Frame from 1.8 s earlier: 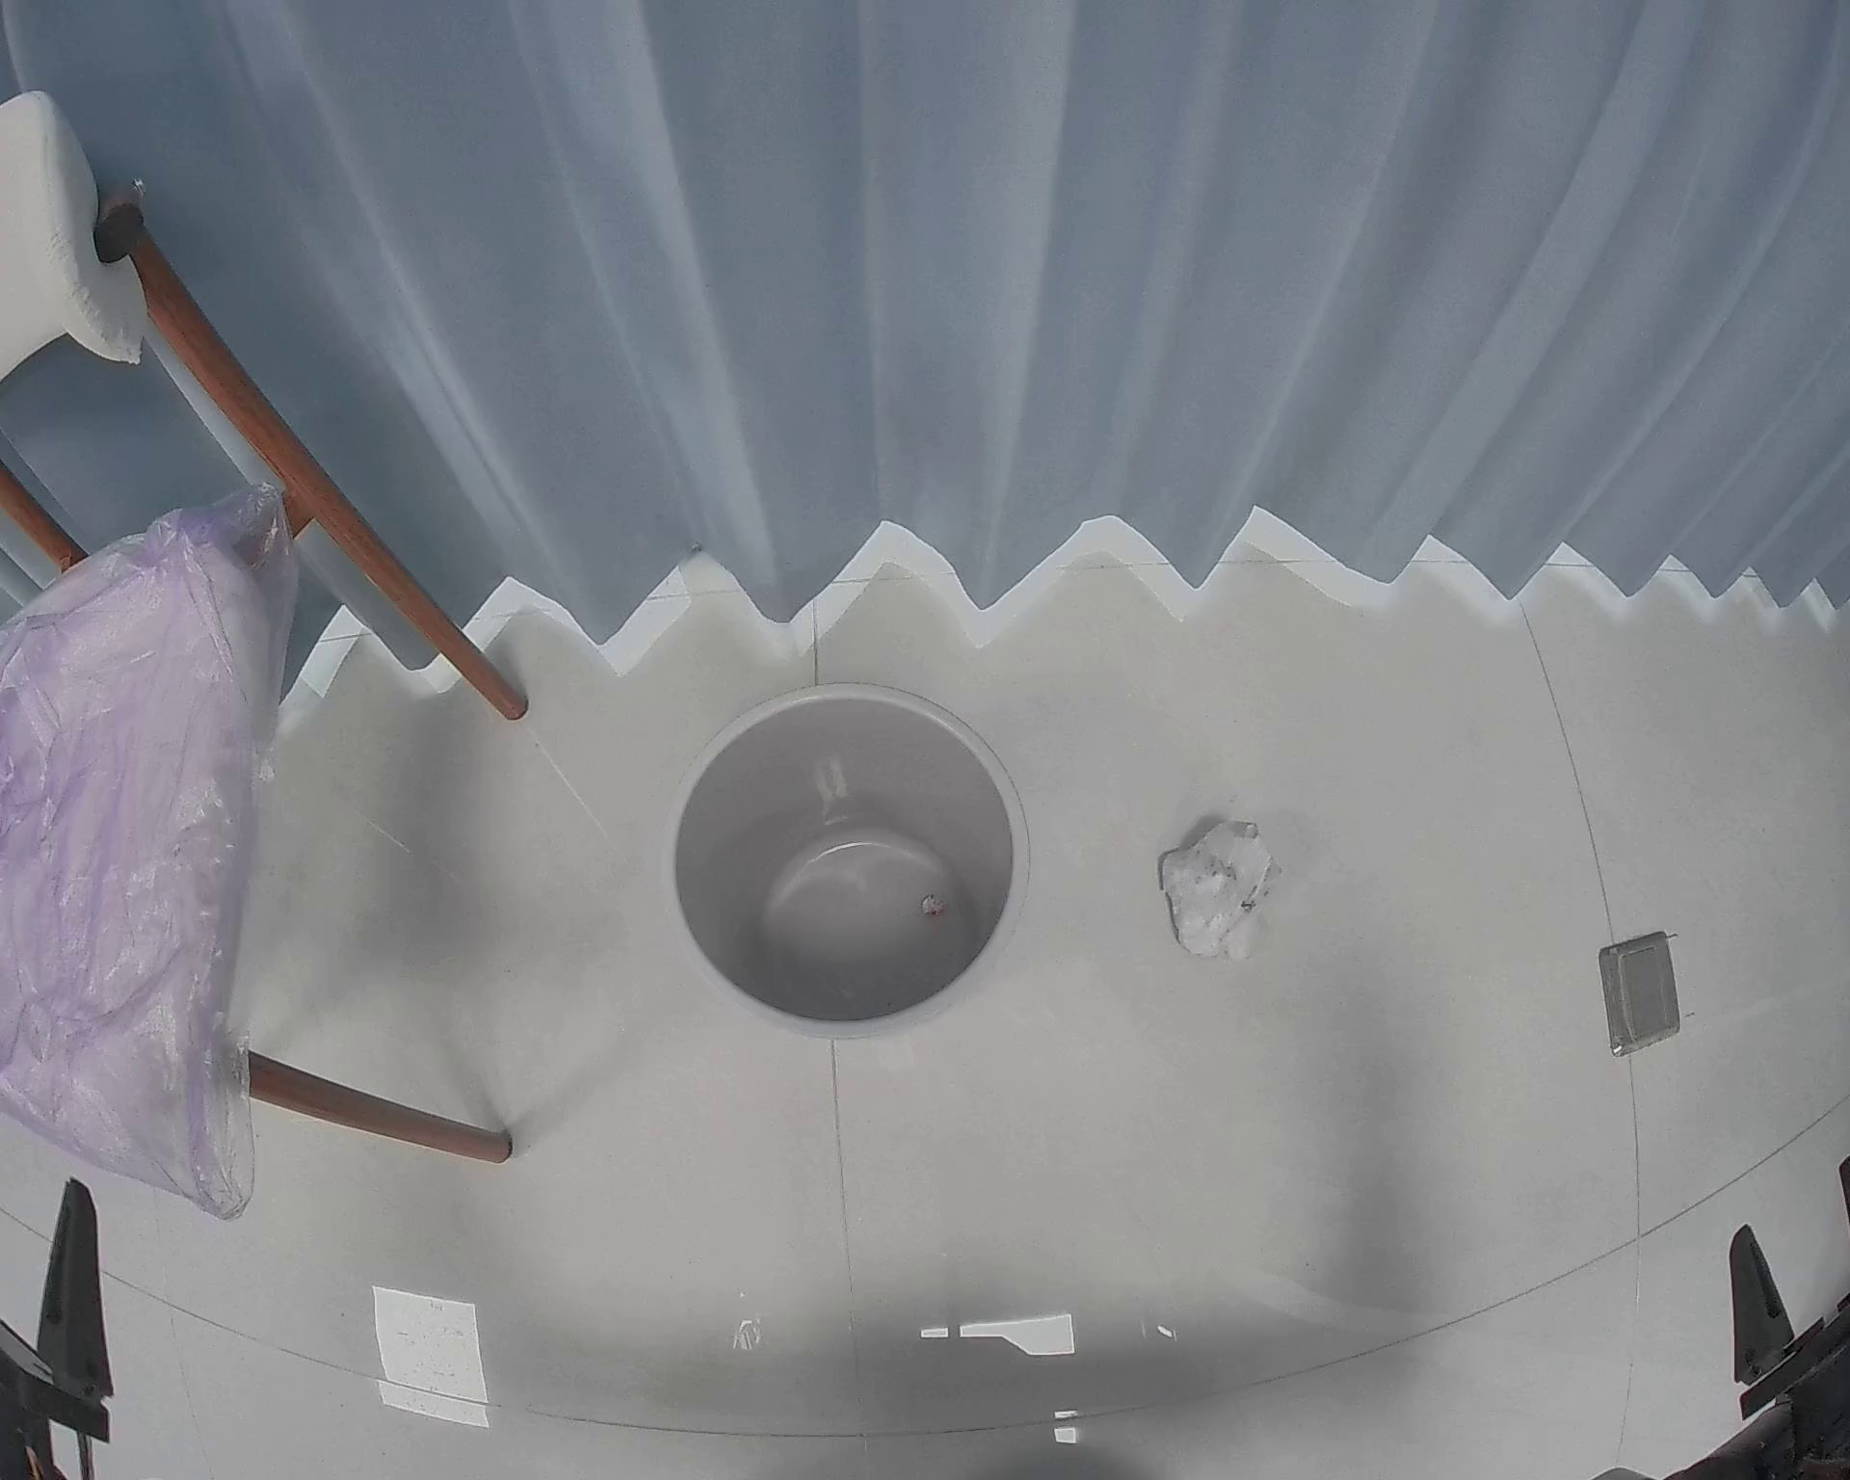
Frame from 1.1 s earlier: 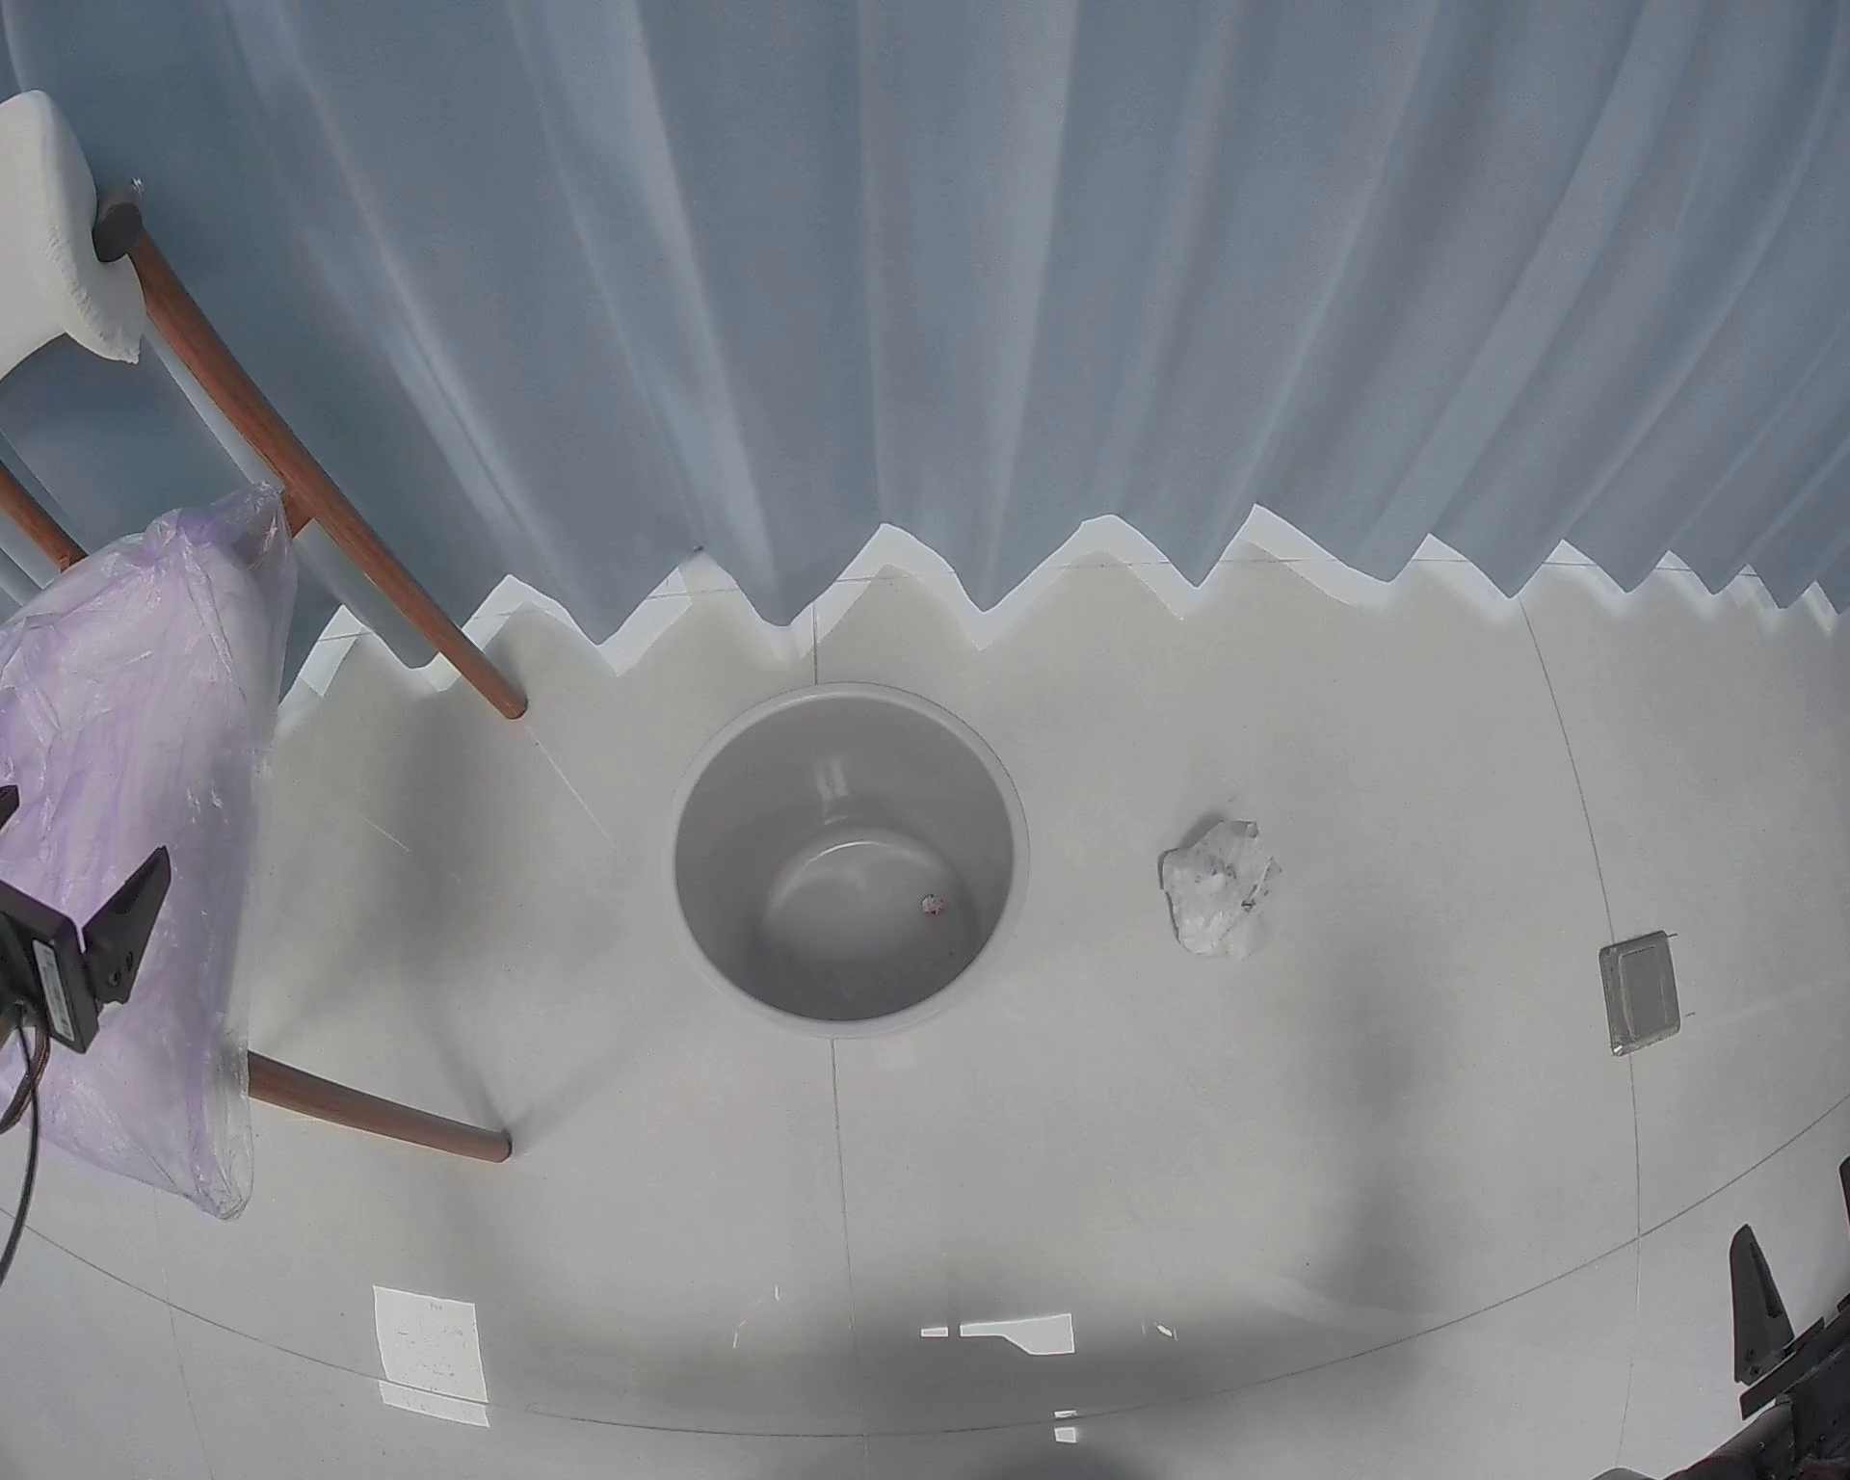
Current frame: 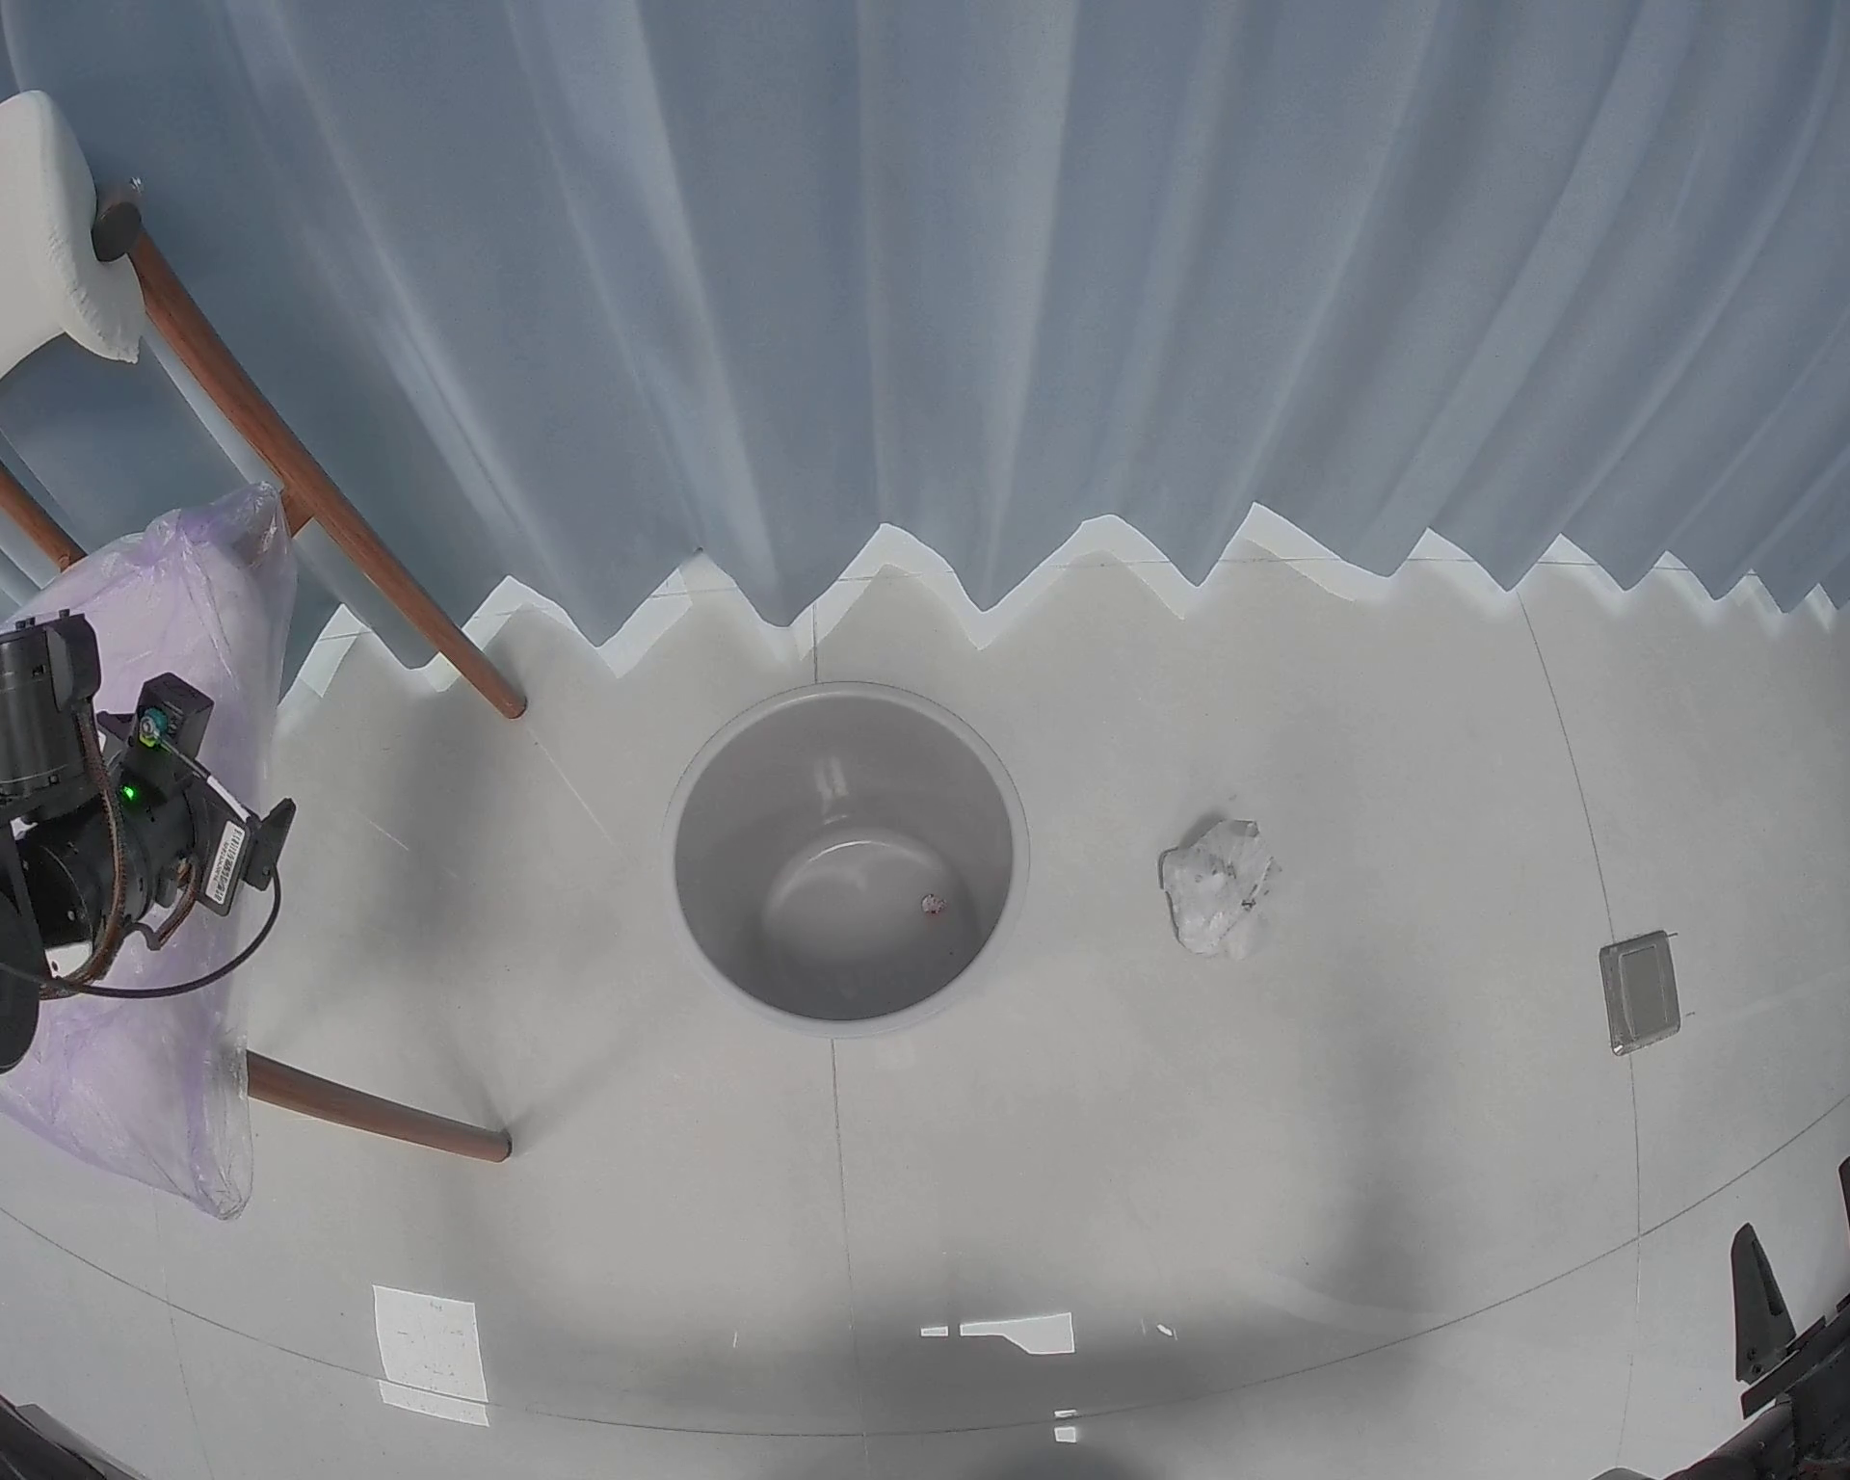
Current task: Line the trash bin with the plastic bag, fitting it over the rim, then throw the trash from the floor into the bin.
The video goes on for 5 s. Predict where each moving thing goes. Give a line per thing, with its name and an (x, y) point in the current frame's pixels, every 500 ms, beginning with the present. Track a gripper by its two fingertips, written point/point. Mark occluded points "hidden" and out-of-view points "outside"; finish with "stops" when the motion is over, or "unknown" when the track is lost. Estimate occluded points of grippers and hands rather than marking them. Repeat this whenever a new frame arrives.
purple plastic bag: (121, 844) (130, 844) (138, 844) (168, 844) (420, 825) (665, 788) (808, 789) (883, 807) (894, 836) (834, 836) (742, 807)
robot's left gripper: (157, 728)/(283, 809) (159, 730)/(282, 808) (198, 756)/(208, 762) (269, 727)/(278, 732) (498, 629)/(507, 630) (864, 554)/(877, 553) (927, 612)/(939, 614) (891, 657)/(902, 659) (951, 727)/(961, 728) (603, 700)/(609, 699) (592, 753)/(598, 751)

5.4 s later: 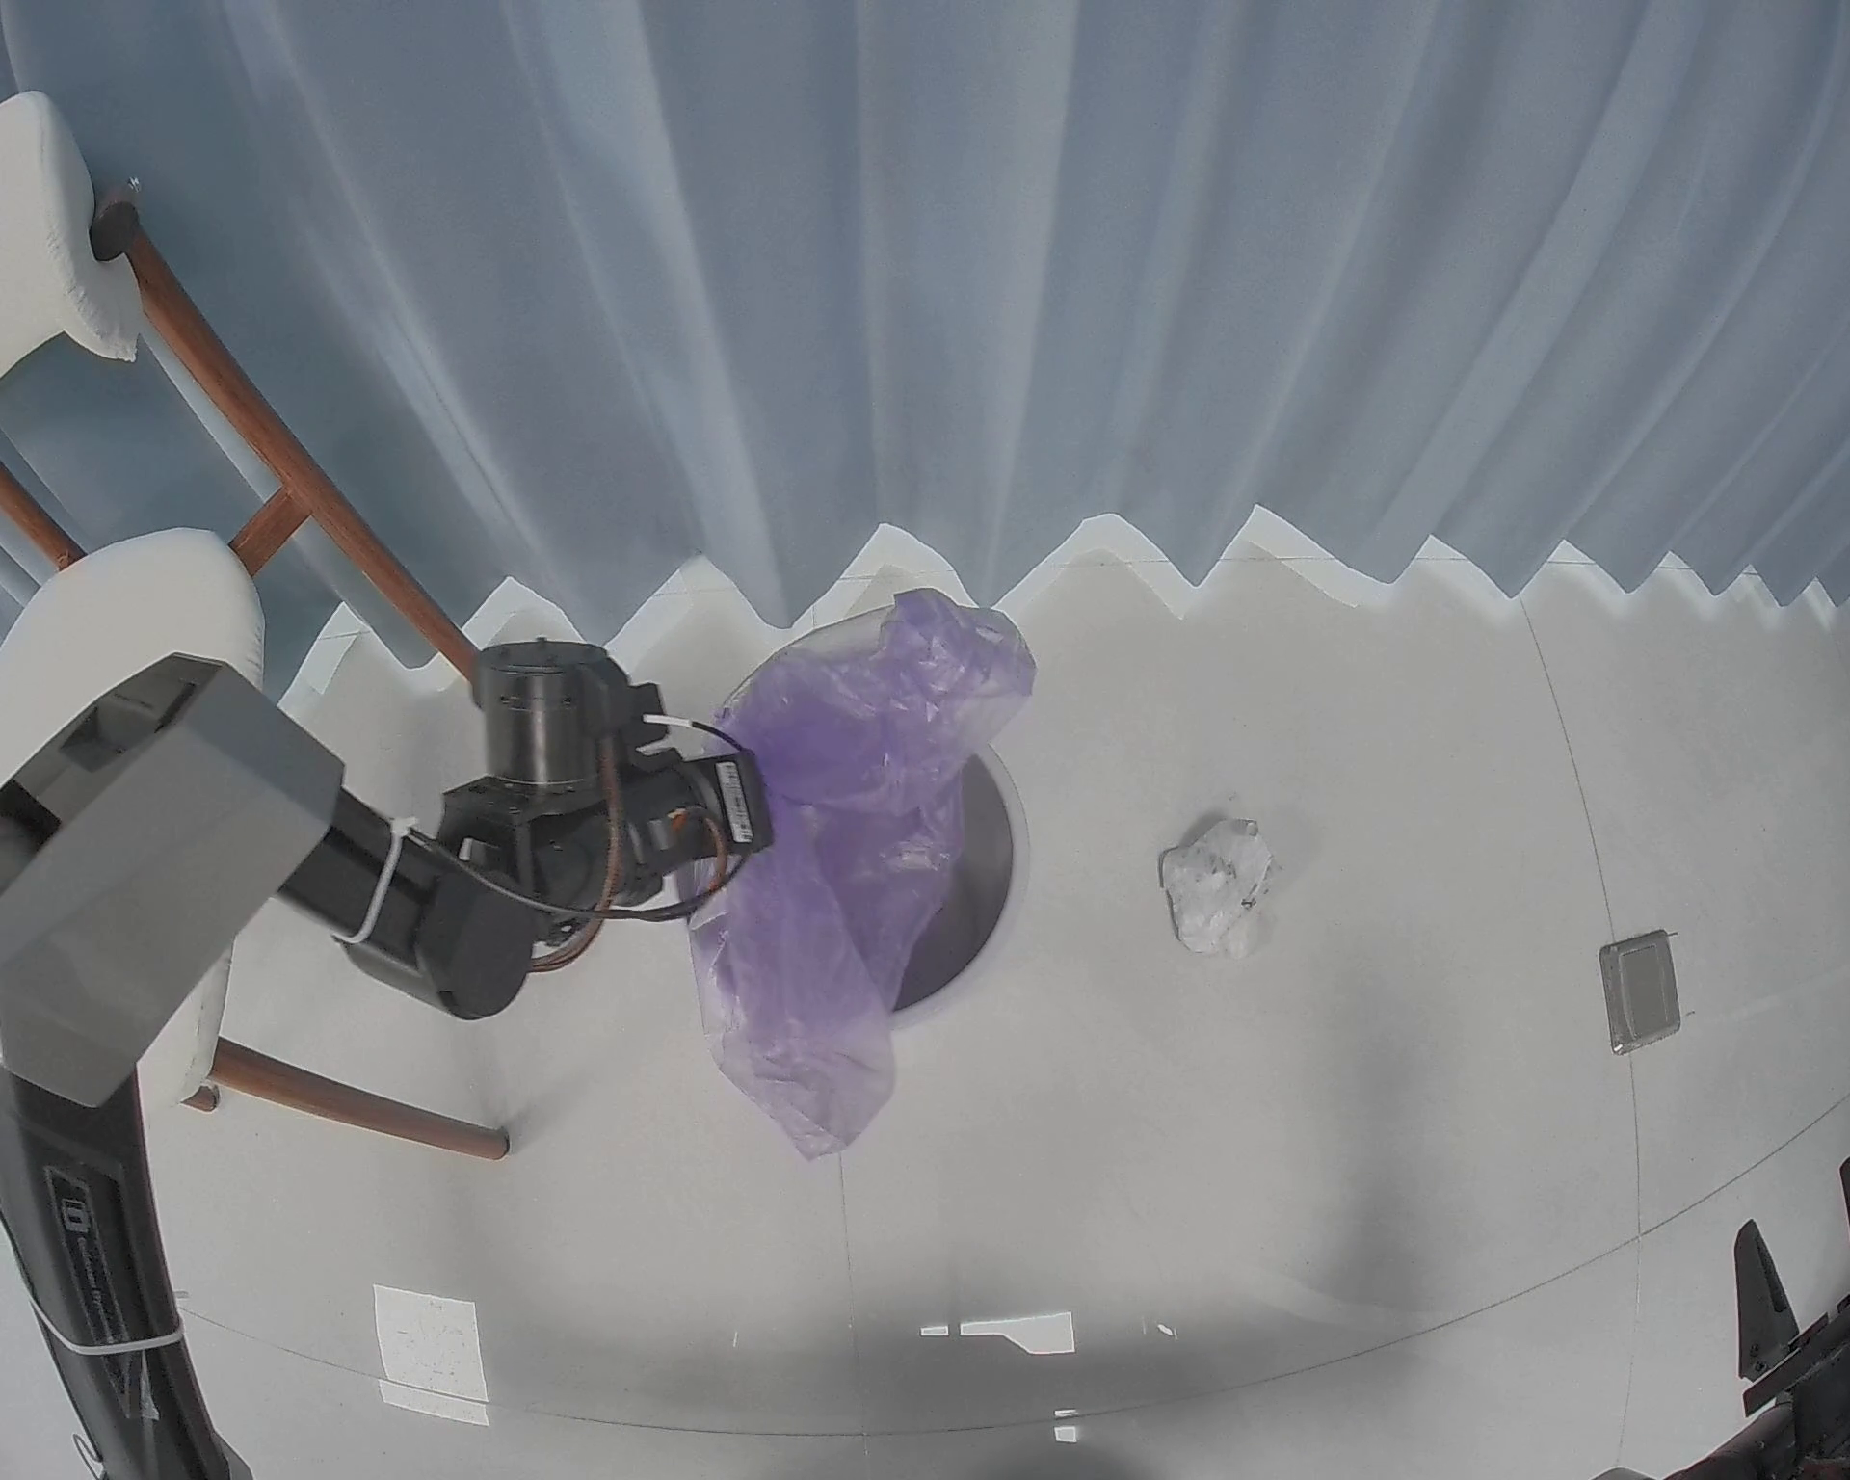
purple plastic bag: (841, 844) (867, 851) (892, 857) (908, 865) (904, 868) (882, 849) (880, 834) (902, 837) (889, 828) (856, 817) (800, 813)
robot's left gripper: (761, 771)/(769, 770) (874, 830)/(882, 830) (858, 815)/(866, 815) (891, 836)/(899, 836) (866, 798)/(874, 797) (765, 713)/(773, 712) (794, 726)/(801, 725) (824, 795)/(832, 794) (767, 730)/(776, 729) (742, 668)/(752, 671) (738, 655)/(747, 662)
robot's right gripper: (1749, 1231)/(1844, 1174) (1749, 1231)/(1844, 1174) (1749, 1231)/(1844, 1174) (1749, 1231)/(1844, 1174) (1749, 1231)/(1844, 1174) (1748, 1231)/(1844, 1174) (1749, 1231)/(1844, 1174) (1749, 1231)/(1844, 1174) (1744, 1235)/(1842, 1174) (1783, 1193)/outside (1696, 1011)/(1730, 997)

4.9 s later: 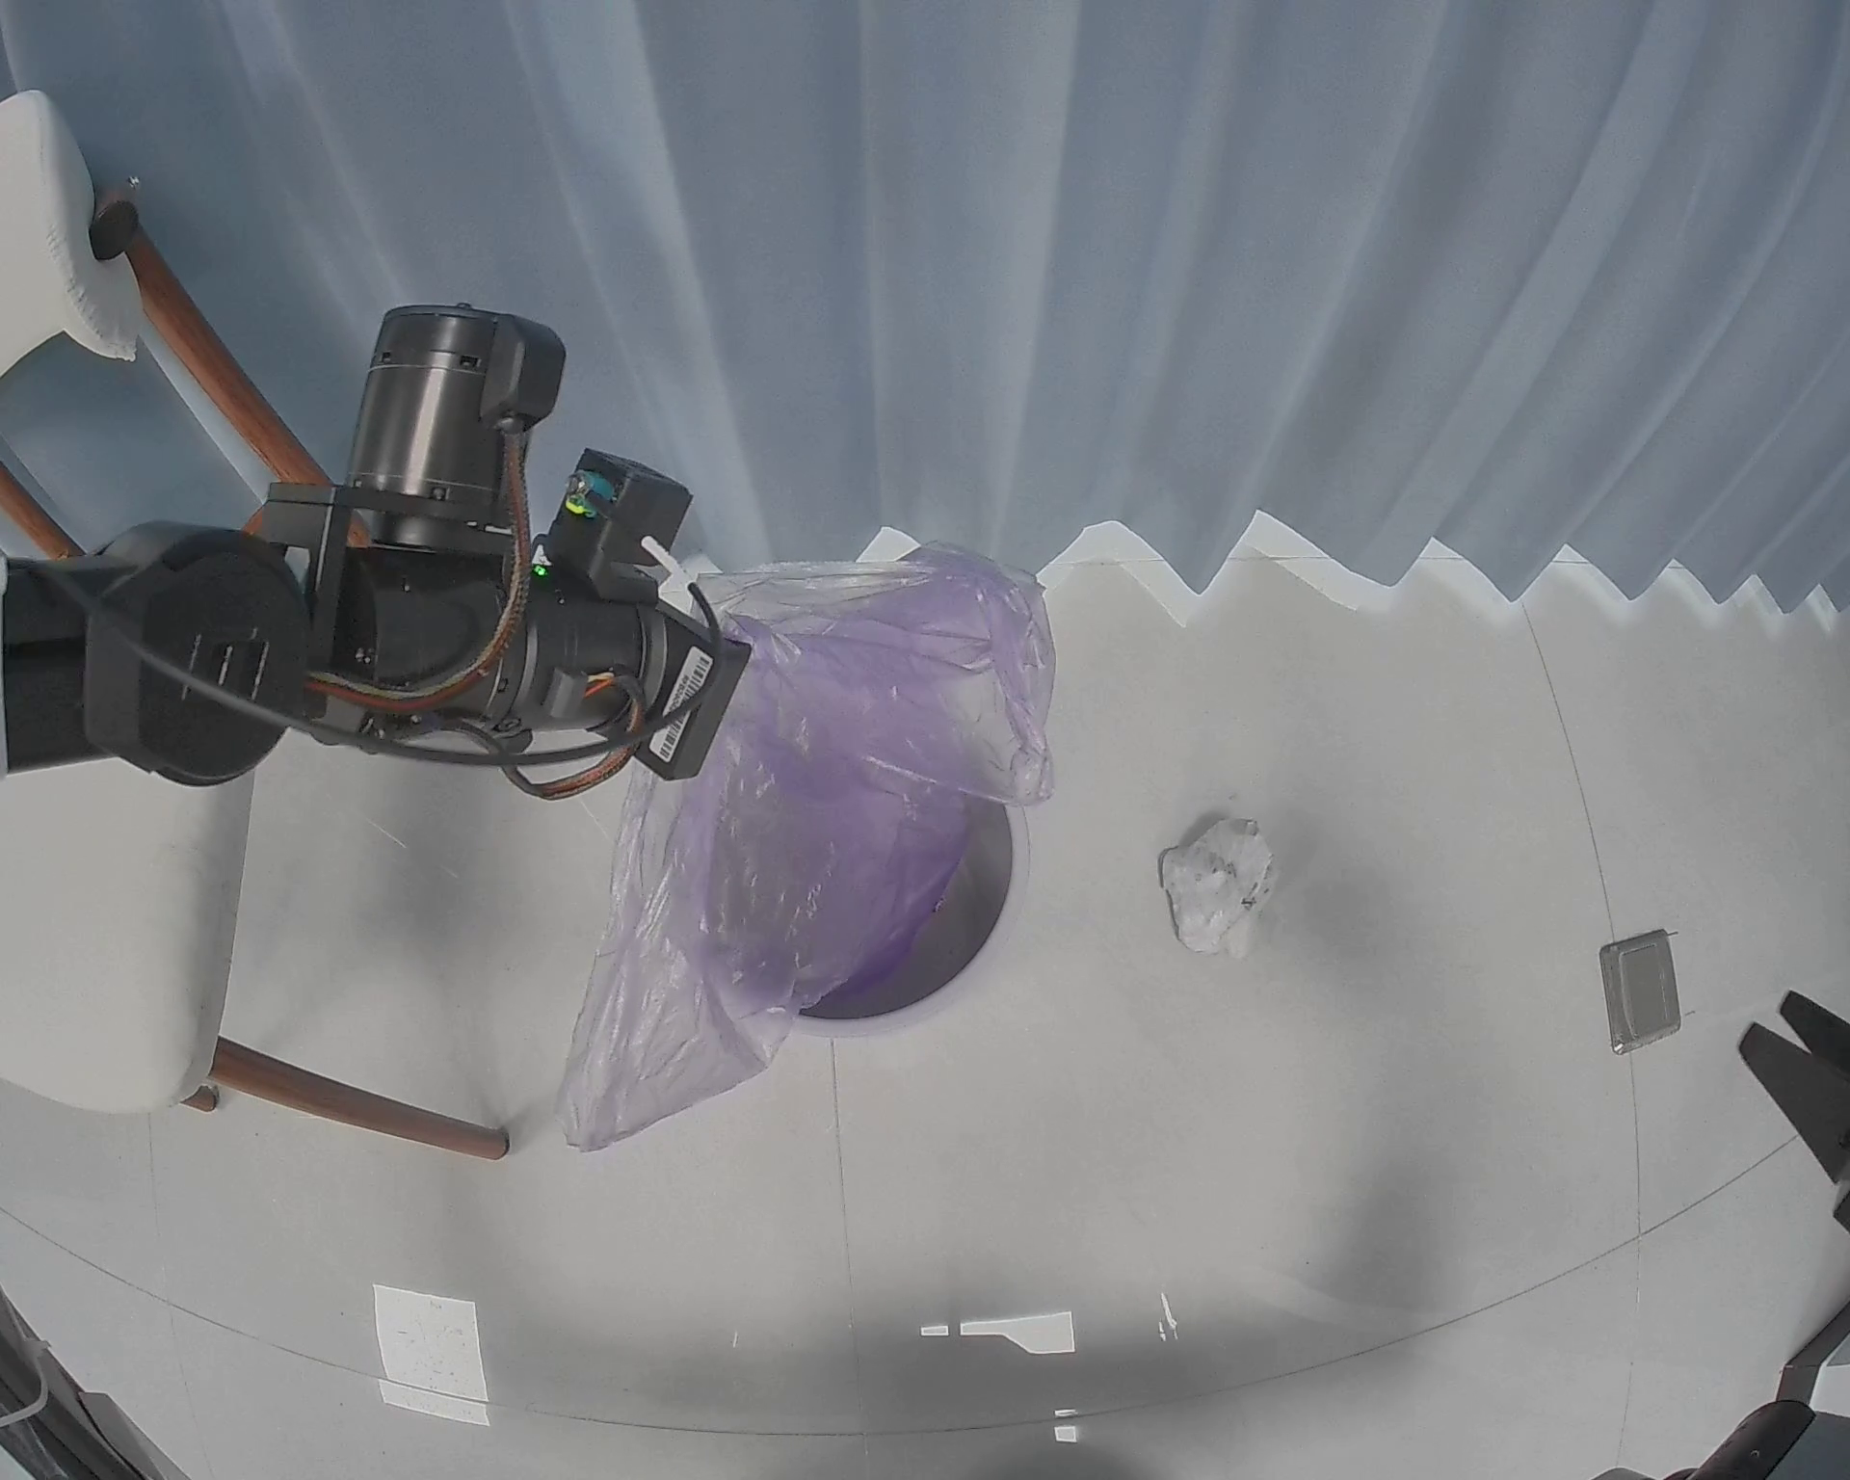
purple plastic bag: (801, 815) (795, 806) (804, 810) (812, 825) (839, 832) (900, 847) (939, 854) (943, 851) (946, 846) (950, 837) (960, 821)
robot's left gripper: (732, 650)/(741, 656) (763, 664)/(774, 671) (802, 656)/(814, 664) (801, 742)/(813, 750) (669, 686)/(869, 780) (466, 935)/(654, 1059) (437, 1050)/(605, 1180) (480, 973)/(629, 1106) (482, 993)/(619, 1113) (478, 949)/(617, 1053) (485, 868)/(631, 951)
robot's right gripper: (1753, 1041)/(1788, 1014) (1362, 850)/(1431, 904) (1092, 667)/(1195, 749) (1077, 669)/(1084, 674) (1142, 634)/(1149, 637) (1174, 649)/(1180, 652) (1174, 639)/(1180, 642) (1177, 628)/(1184, 631) stops

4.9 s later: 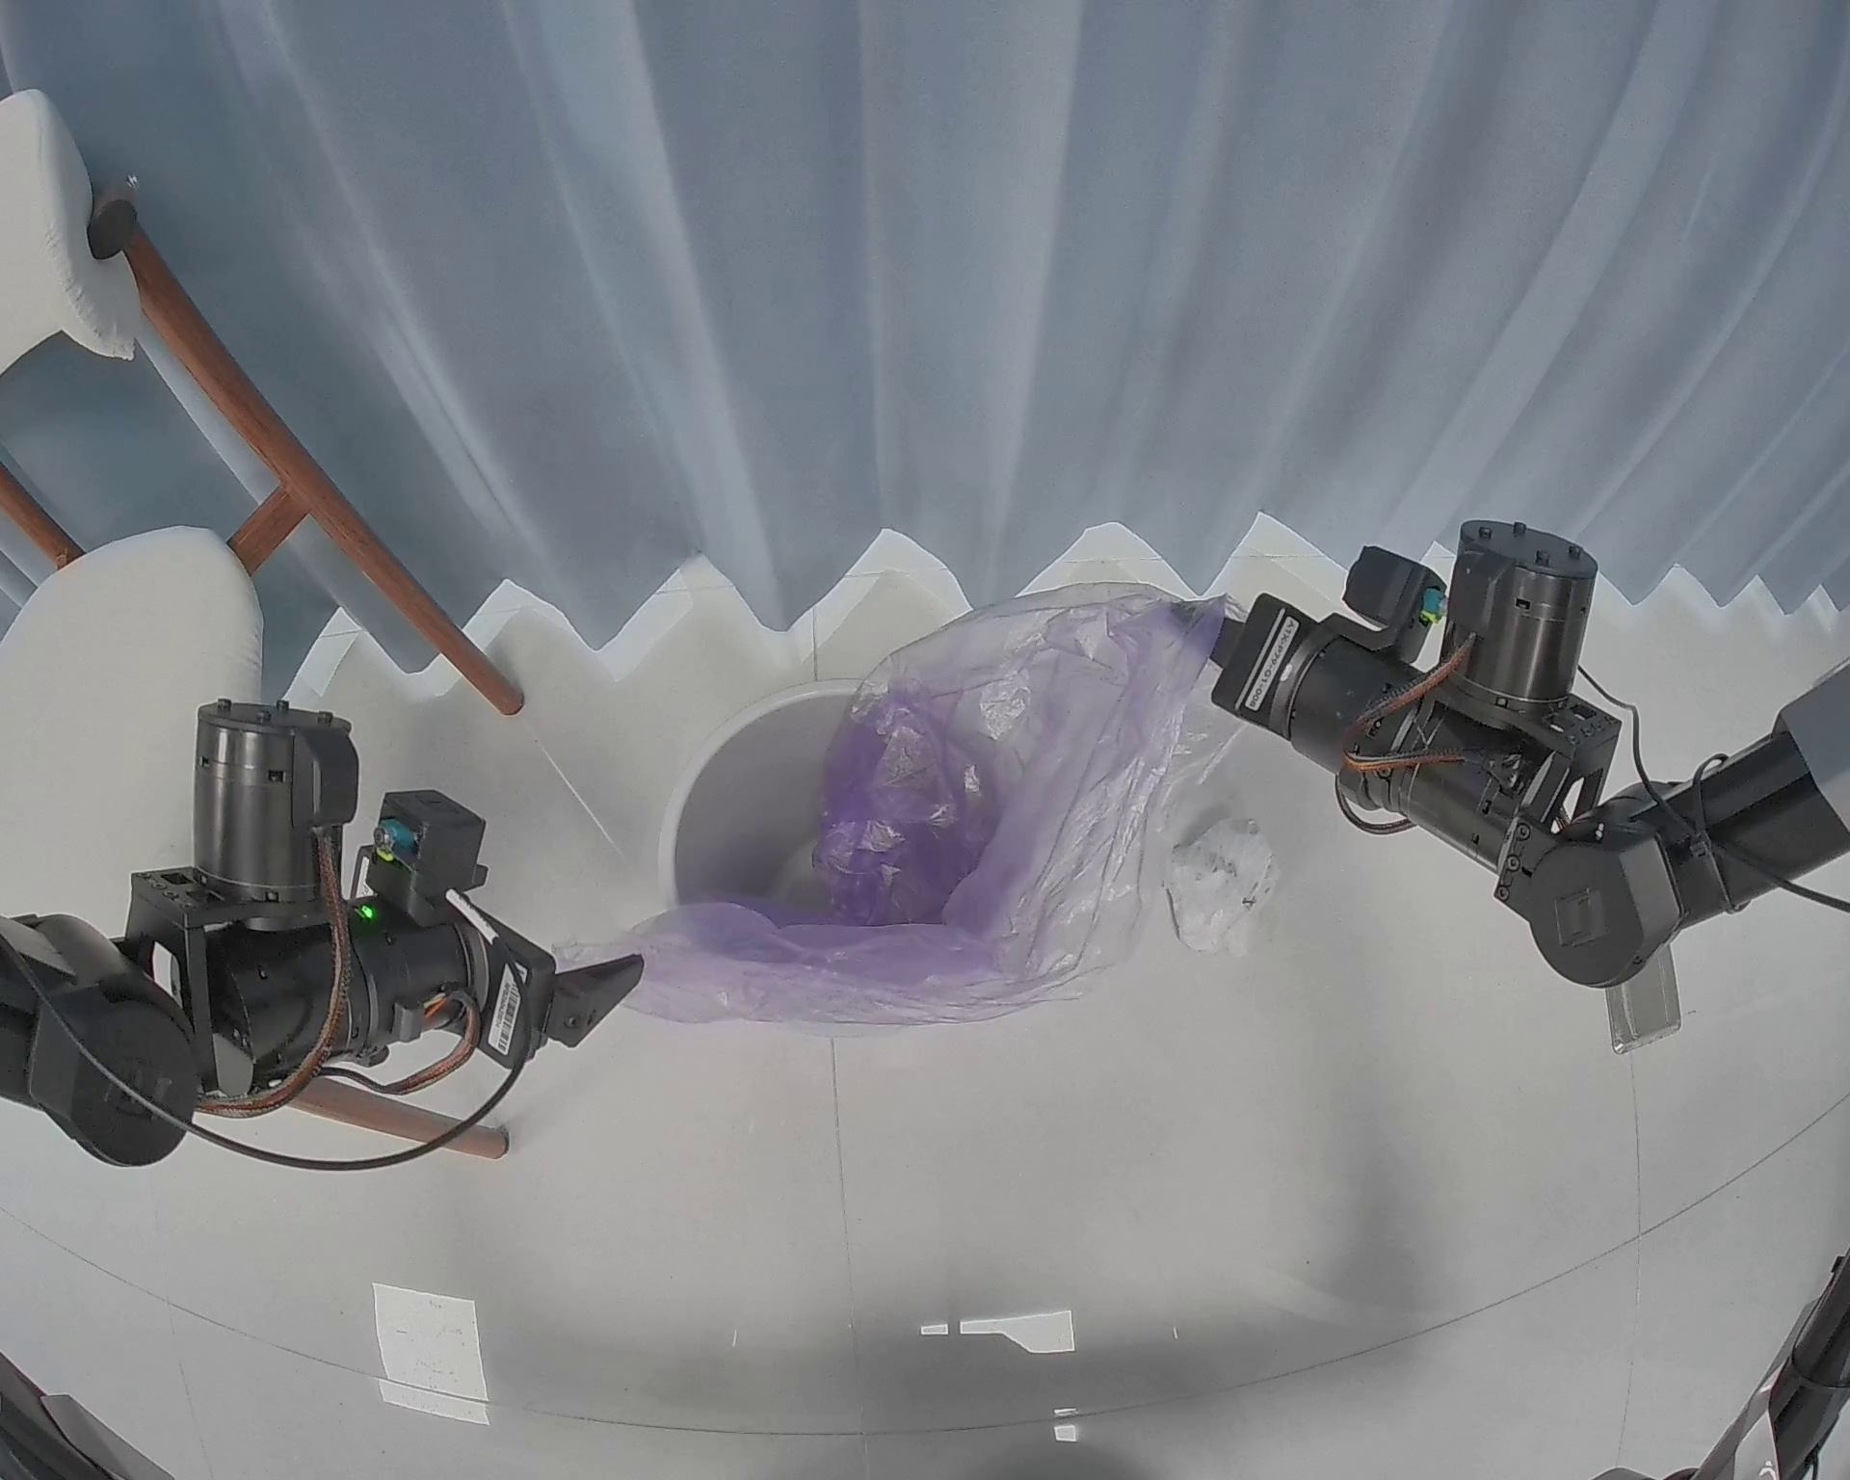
purple plastic bag: (960, 821) (960, 821) (963, 827) (954, 841) (969, 826) (953, 835) (917, 867) (905, 896) (902, 1017) (827, 1087) (772, 1122)
robot's left gripper: (487, 877)/(633, 965) (472, 802)/(620, 876) (488, 900)/(632, 985) (524, 957)/(654, 1062) (584, 918)/(710, 1013) (620, 897)/(627, 901) (600, 804)/(608, 805) (593, 767)/(601, 769) (590, 895)/(598, 894) (519, 951)/(526, 949) (620, 952)/(628, 950)
robot's right gripper: (1178, 625)/(1184, 628) (1180, 628)/(1186, 630) (1181, 628)/(1188, 630) (1187, 617)/(1193, 620) (1199, 595)/(1205, 598) (1204, 648)/(1210, 650) (1133, 732)/(1140, 733) (1134, 783)/(1141, 783) (1168, 911)/(1175, 911) (1047, 1003)/(1055, 1001) (843, 1055)/(851, 1055)

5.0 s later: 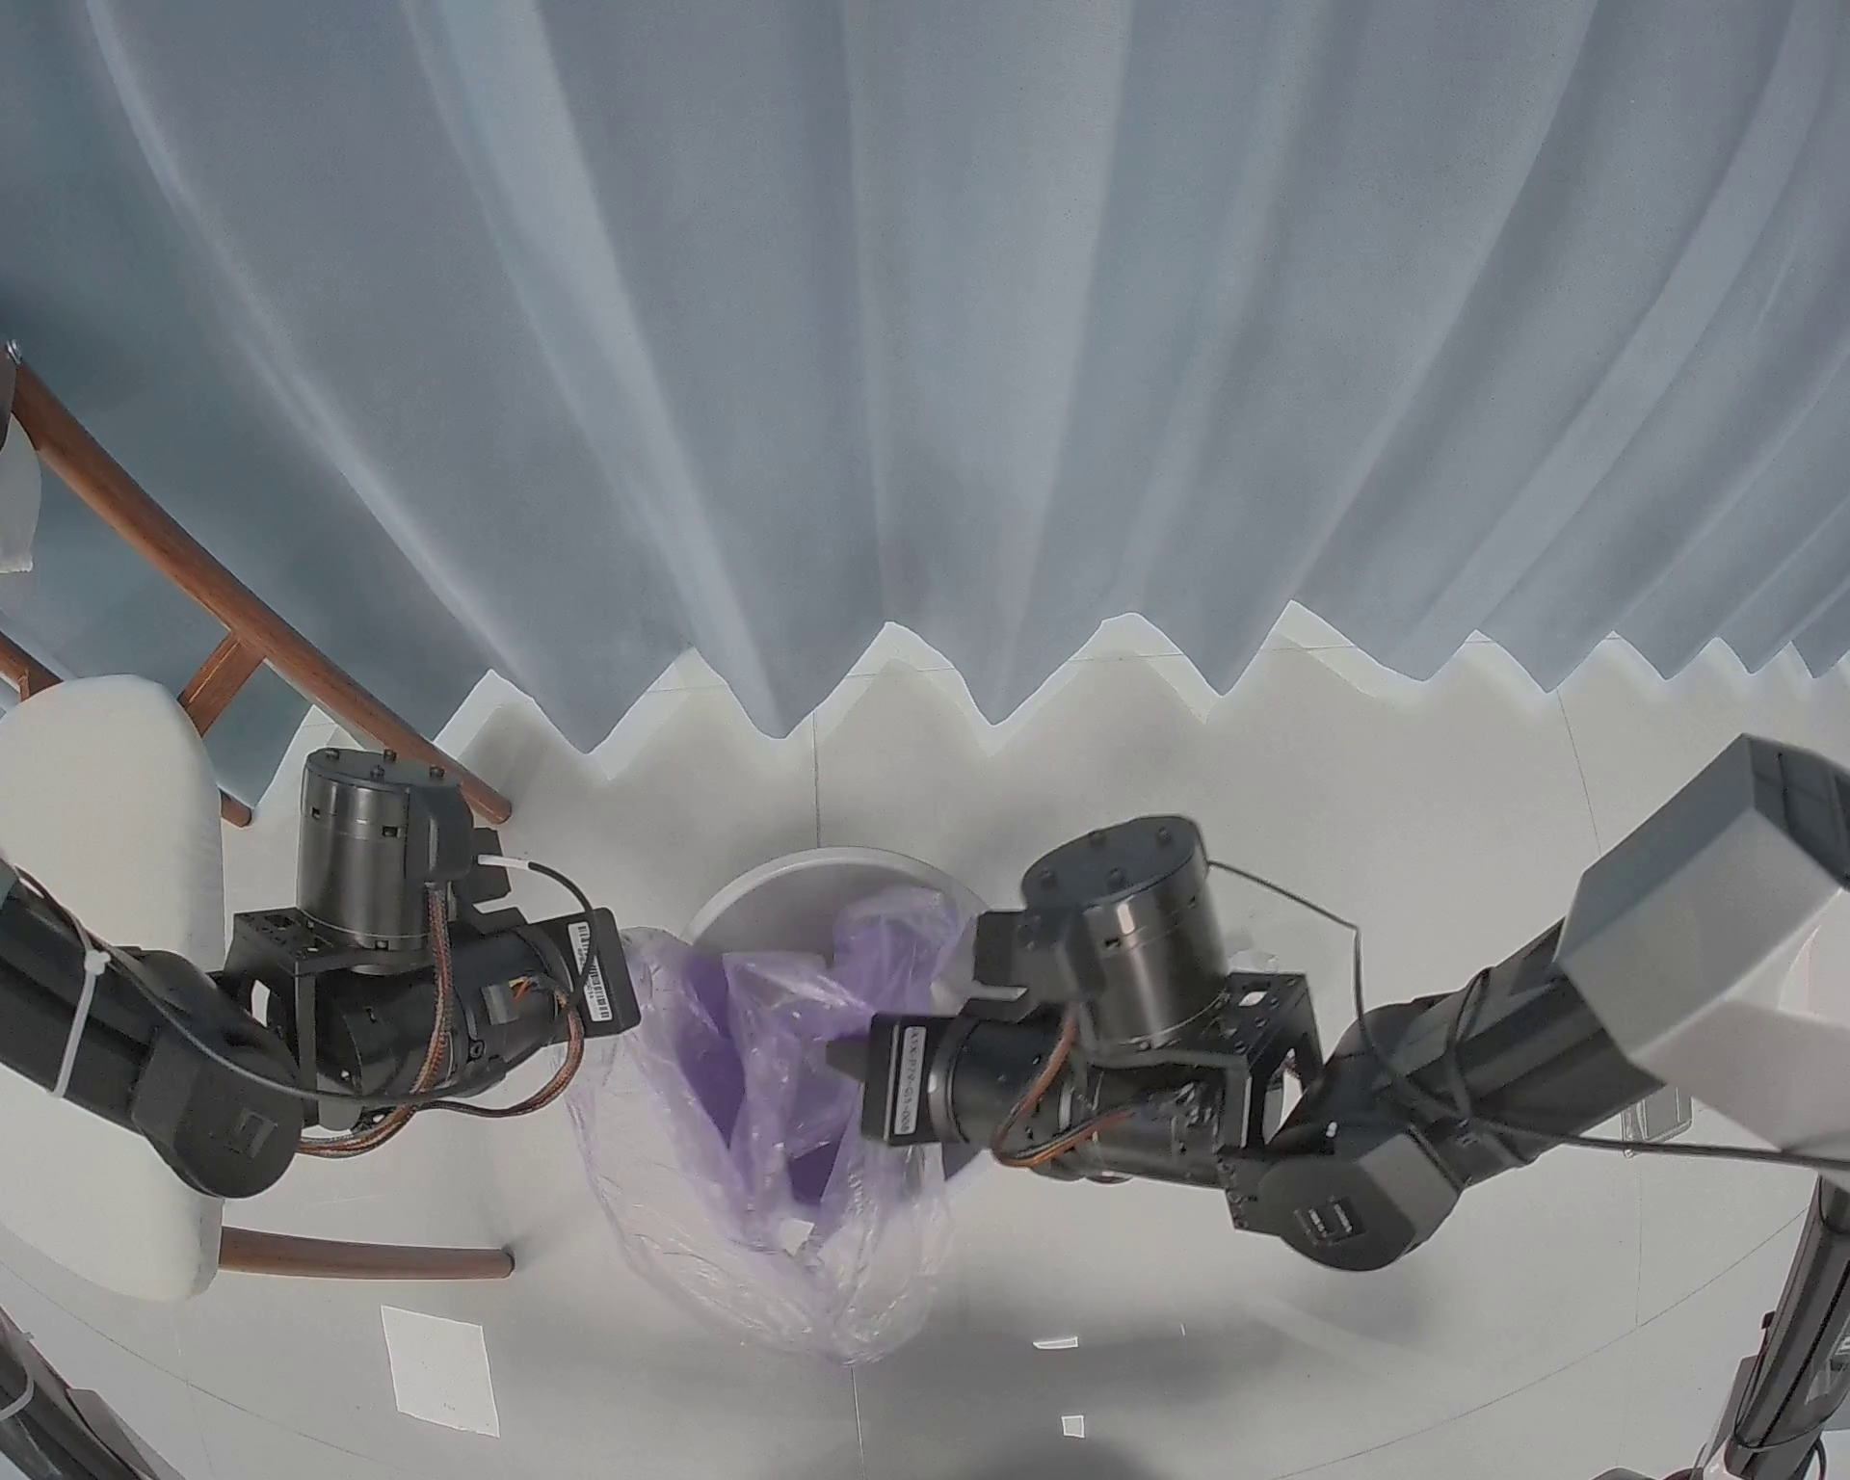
purple plastic bag: (772, 1122) (836, 1031) (861, 911) (857, 942) (860, 989) (871, 998) stops
robot's left gripper: (620, 952)/(628, 950) (643, 878)/(650, 876) (591, 836)/(597, 833) (564, 920)/(570, 918) (550, 1044)/(556, 1042) (535, 969)/(626, 937) (544, 1046)/(681, 1028) (607, 1024)/(739, 1001) (563, 1156)/(680, 1068) (632, 1094)/(730, 970) (701, 1060)/(711, 1048)
robot's right gripper: (843, 1055)/(851, 1055) (1058, 922)/(1065, 923) (1125, 782)/(1132, 783) (1137, 841)/(1144, 842) (1144, 965)/(1150, 965) (1153, 869)/(1207, 876) (1093, 859)/(1199, 911) (994, 858)/(1122, 936) (995, 863)/(1130, 951) (1096, 863)/(1226, 959) (1170, 935)/(1297, 1027)

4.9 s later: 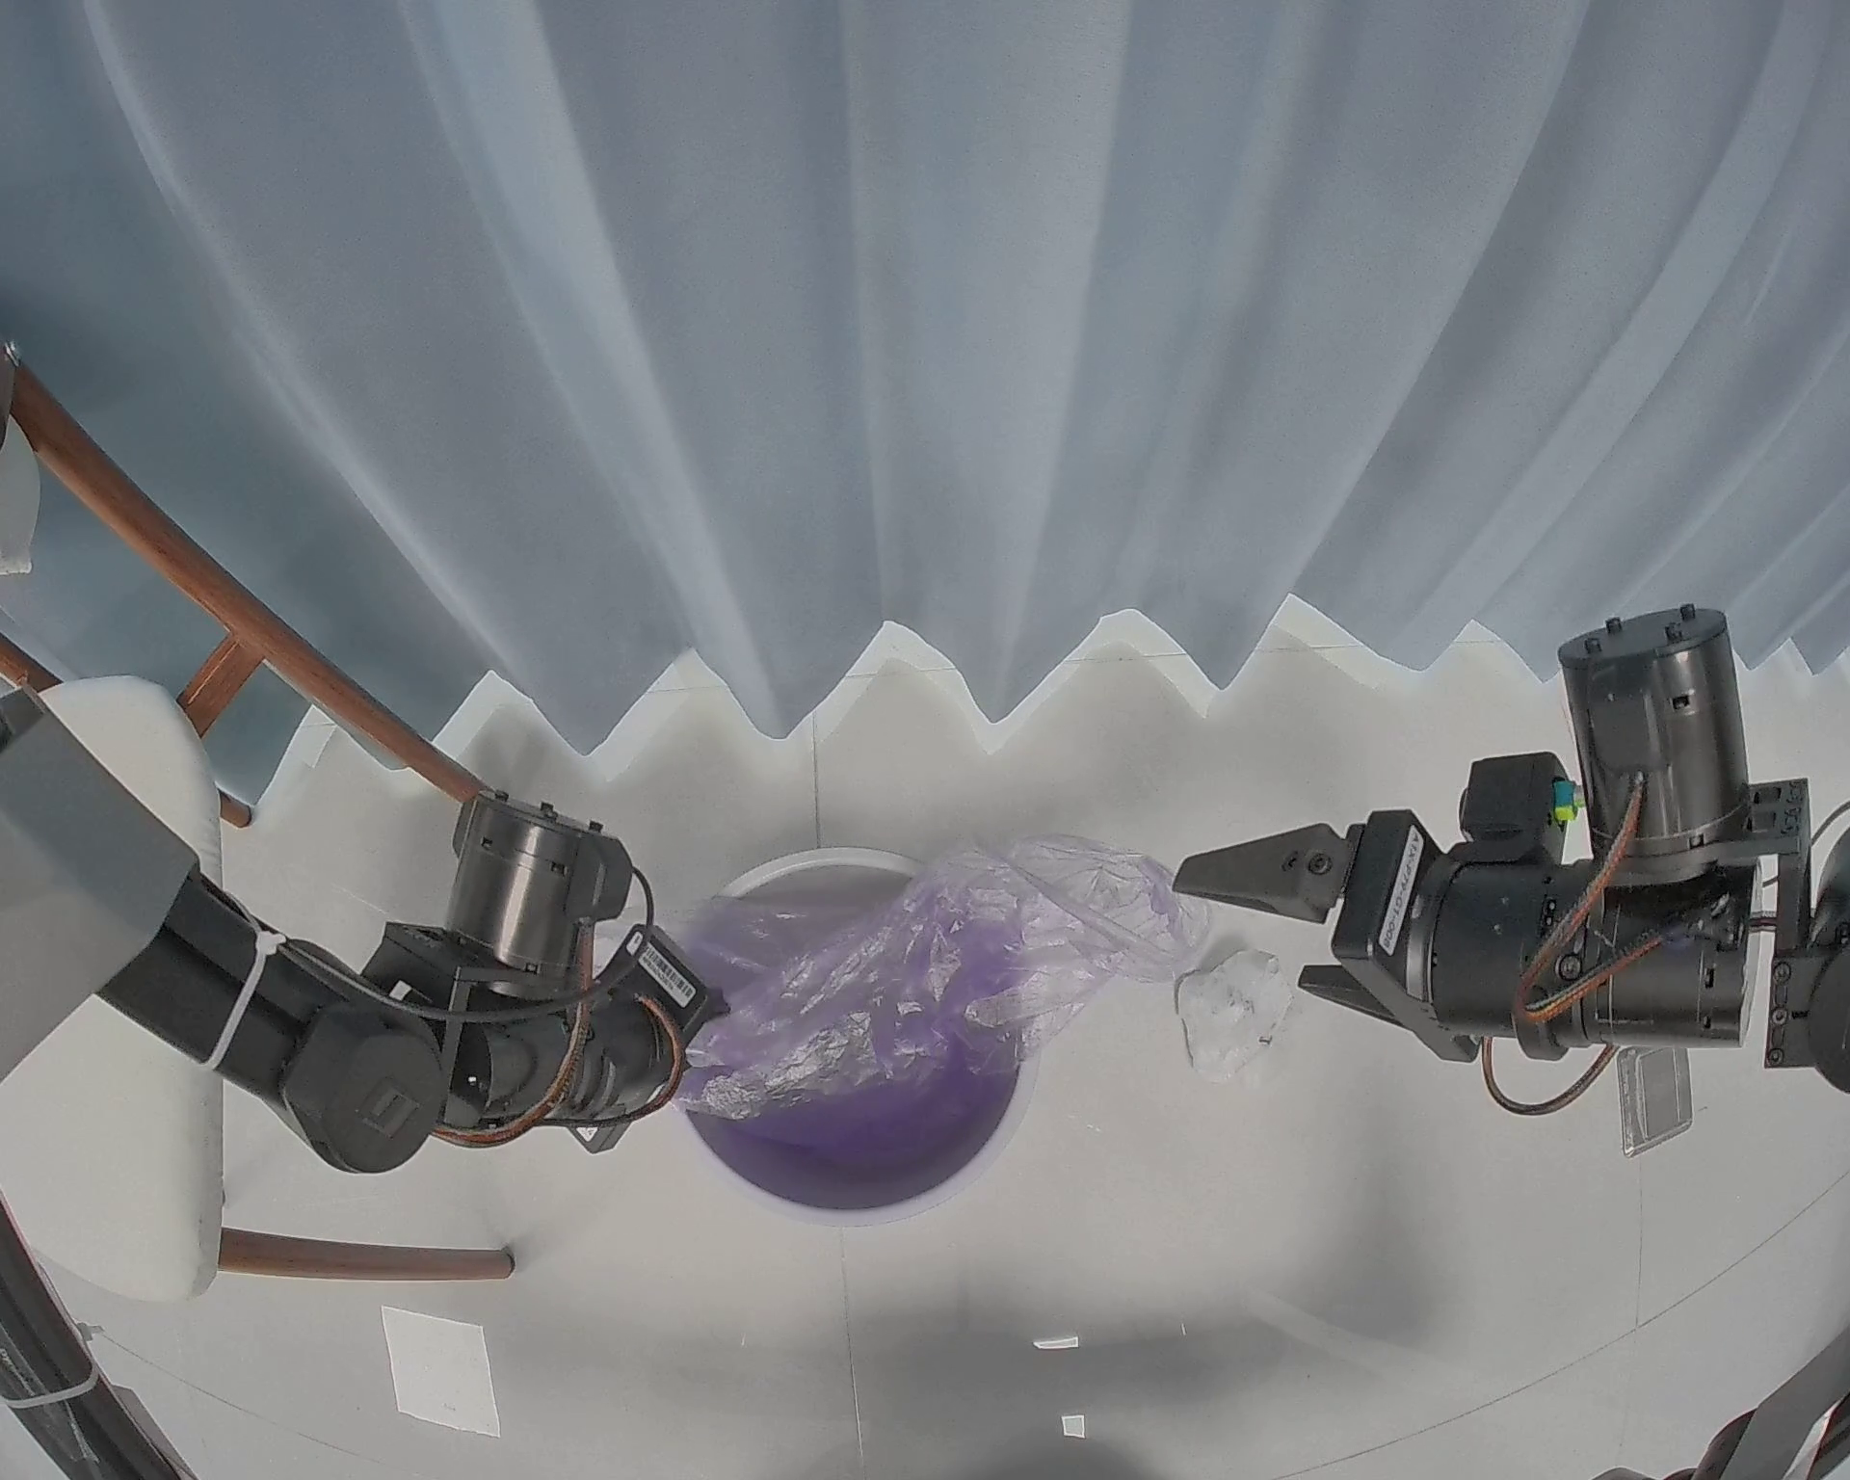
purple plastic bag: (870, 1003) (863, 1024) (815, 1070) (831, 1101) (846, 1132) (855, 1133) (858, 1114) (861, 1122) (866, 1127) (868, 1147) (870, 1172)
robot's left gripper: (693, 1050)/(722, 1011) (645, 1172)/(652, 1168) (611, 1225)/(618, 1221) (593, 1272)/(600, 1269) (585, 1340)/(592, 1339) (606, 1303)/(613, 1302) (606, 1264)/(612, 1264) (543, 1259)/(673, 1271) (544, 1153)/(691, 1159) (546, 983)/(698, 1061) (581, 895)/(739, 961)
robot's right gripper: (1186, 895)/(1309, 991) (981, 1109)/(1142, 1186) (833, 930)/(991, 1036) (996, 1092)/(1006, 1096) (1038, 1261)/(1047, 1263) (1037, 1257)/(1046, 1259) (1059, 1198)/(1068, 1198) (1000, 1200)/(1143, 1215) (1058, 1170)/(1198, 1187) (1152, 960)/(1274, 957) (1152, 973)/(1274, 945)

